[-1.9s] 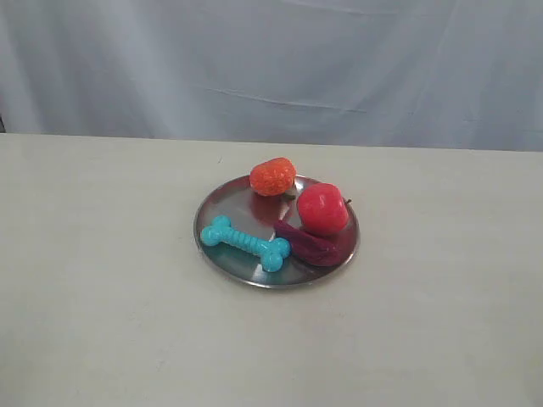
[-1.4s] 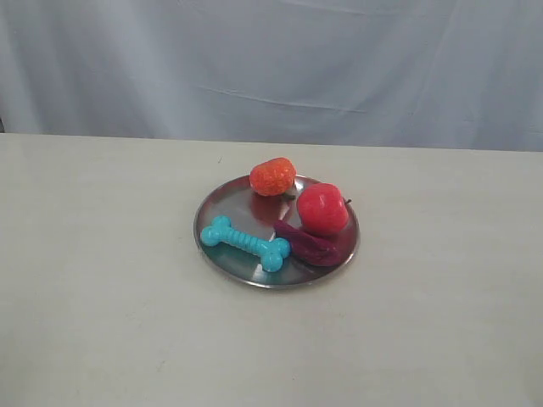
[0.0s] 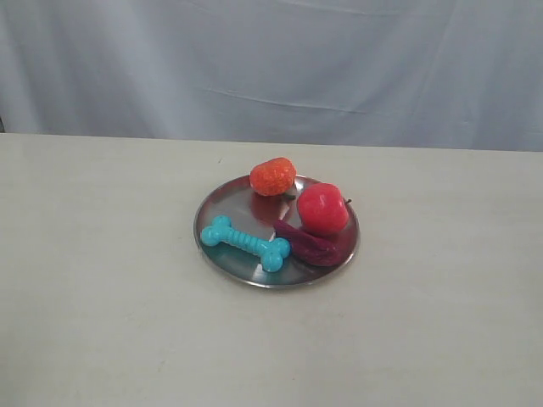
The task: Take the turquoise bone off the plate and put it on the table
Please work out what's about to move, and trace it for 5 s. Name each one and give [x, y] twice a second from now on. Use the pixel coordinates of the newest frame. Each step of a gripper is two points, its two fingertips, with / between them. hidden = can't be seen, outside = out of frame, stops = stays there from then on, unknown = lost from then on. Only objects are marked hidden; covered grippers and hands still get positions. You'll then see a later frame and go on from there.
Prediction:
turquoise toy bone: [245, 242] [245, 242] [245, 242] [245, 242] [245, 242] [245, 240] [242, 226] [252, 171] [370, 49] [471, 48] [454, 206]
robot's right gripper: outside outside [367, 75]/[367, 75] [260, 193]/[284, 178] [231, 233]/[253, 212] [231, 247]/[252, 226] [237, 252]/[249, 240] [225, 178]/[242, 168] [295, 29]/[320, 22] [485, 21]/[512, 21] [439, 203]/[460, 206]

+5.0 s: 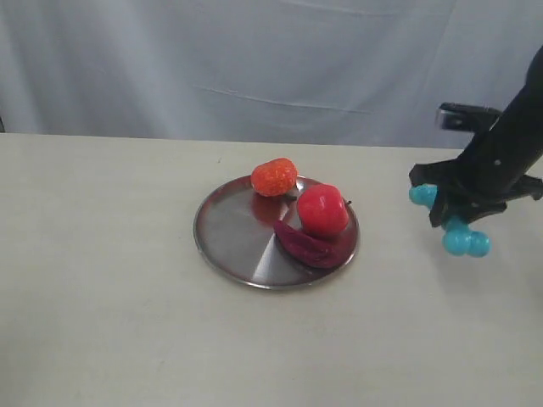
turquoise toy bone: [448, 220] [416, 233] [408, 247] [409, 252] stops
robot's right gripper: [434, 212]/[456, 214] [387, 238]/[407, 239] [392, 250]/[417, 250] [394, 194]/[434, 194] outside outside outside outside outside outside outside

